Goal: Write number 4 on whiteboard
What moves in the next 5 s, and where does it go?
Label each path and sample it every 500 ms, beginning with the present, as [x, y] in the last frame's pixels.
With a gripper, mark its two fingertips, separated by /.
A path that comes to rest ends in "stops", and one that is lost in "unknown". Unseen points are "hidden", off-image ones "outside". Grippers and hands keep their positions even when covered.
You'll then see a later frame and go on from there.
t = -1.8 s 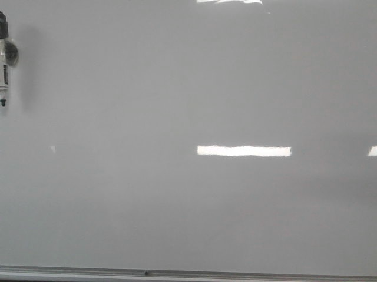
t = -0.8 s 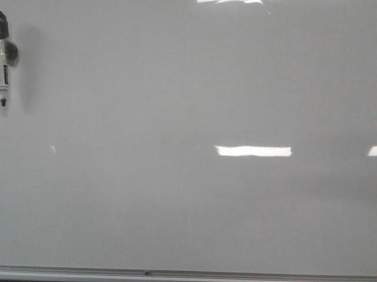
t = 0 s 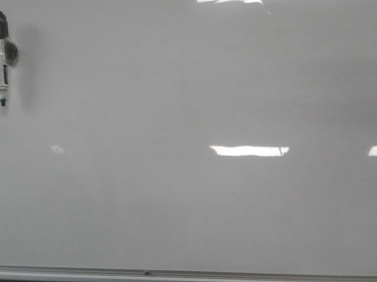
black-and-white marker with taped magnet: [5, 55] [5, 55] [5, 55] [5, 55] [5, 55] [5, 55] [4, 49] [3, 20] [87, 22] [172, 24] [192, 25]
left gripper: outside outside outside outside outside [24, 44]/[24, 76] [23, 43]/[13, 71] [10, 3]/[1, 25] [73, 34]/[76, 38] [139, 66]/[153, 53] [154, 72]/[170, 56]
right gripper: outside outside outside outside outside outside outside outside outside [349, 28]/[244, 5] [304, 29]/[242, 12]

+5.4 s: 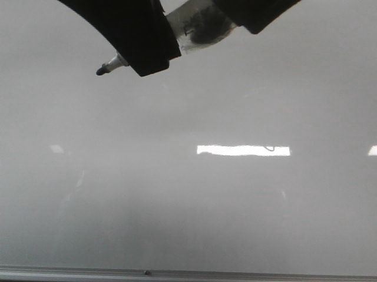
black-and-white marker with taped magnet: [193, 25] [194, 27] [237, 19] [328, 7] [364, 13] [345, 25] [326, 31] [306, 45] [295, 76] [333, 64] [314, 44]
left gripper: [154, 71]/[171, 55] [150, 74]/[167, 57] [147, 75]/[166, 59] outside outside outside outside outside outside outside outside
right gripper: [254, 29]/[239, 20] [256, 29]/[241, 19] [257, 29]/[243, 19] outside outside [359, 21]/[365, 32] [341, 23]/[347, 34] [320, 39]/[326, 50] [311, 79]/[321, 90] [350, 66]/[361, 79] [330, 48]/[339, 61]

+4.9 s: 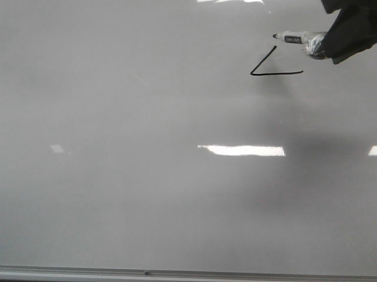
black-and-white marker with taped magnet: [311, 43] [319, 52] [315, 74] [322, 98] [340, 64] [346, 54] [348, 56] [346, 57] [203, 33] hidden hidden
left gripper: outside outside outside outside outside [303, 93]/[339, 56] [310, 96]/[339, 66] [310, 95]/[335, 72] [171, 55]/[186, 41] outside outside
right gripper: [326, 48]/[336, 60] [336, 59]/[346, 71] [332, 86]/[344, 98] [342, 112]/[357, 125] outside outside outside outside outside outside outside

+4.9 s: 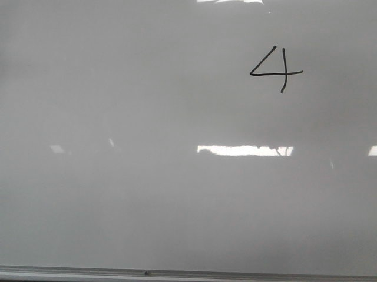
black-and-white marker with taped magnet: hidden hidden [9, 46] [7, 57] [7, 62] stops
left gripper: outside outside [13, 63]/[7, 75] [15, 75]/[12, 88] outside outside outside outside outside outside outside

